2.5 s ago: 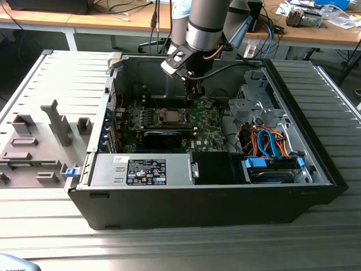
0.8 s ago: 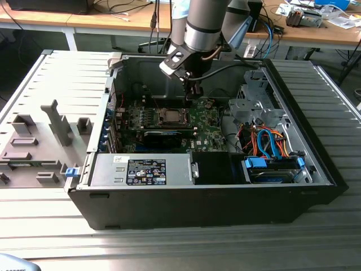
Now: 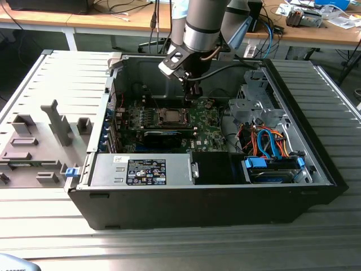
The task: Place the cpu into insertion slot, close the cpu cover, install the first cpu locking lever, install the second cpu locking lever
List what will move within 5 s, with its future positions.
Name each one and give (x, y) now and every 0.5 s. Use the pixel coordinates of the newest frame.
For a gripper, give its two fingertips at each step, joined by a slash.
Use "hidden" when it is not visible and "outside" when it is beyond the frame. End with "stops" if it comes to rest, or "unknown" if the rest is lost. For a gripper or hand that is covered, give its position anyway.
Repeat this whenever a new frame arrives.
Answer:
metal CPU socket cover: (185, 111) (185, 111) (184, 111) (184, 111) (184, 111) (183, 111) (182, 111) (180, 111) (179, 112) (177, 112) (175, 113)
gripper: (186, 106)/(186, 105) (186, 106)/(186, 106) (186, 106)/(186, 106) (185, 106)/(185, 106) (185, 106)/(185, 106) (184, 108)/(184, 108) (182, 109)/(181, 109) (178, 110)/(178, 109) (177, 111)/(176, 111) (174, 112)/(174, 112) (170, 113)/(170, 113)

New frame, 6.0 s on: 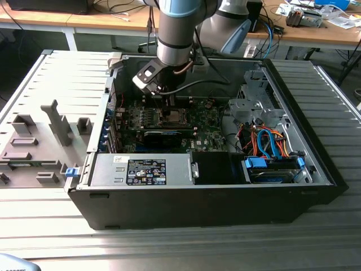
gripper: (166, 115)/(166, 115) (165, 117)/(165, 116) (165, 118)/(165, 118) (165, 118)/(165, 118) (169, 118)/(169, 118) (172, 117)/(172, 117) (173, 111)/(173, 111) stops

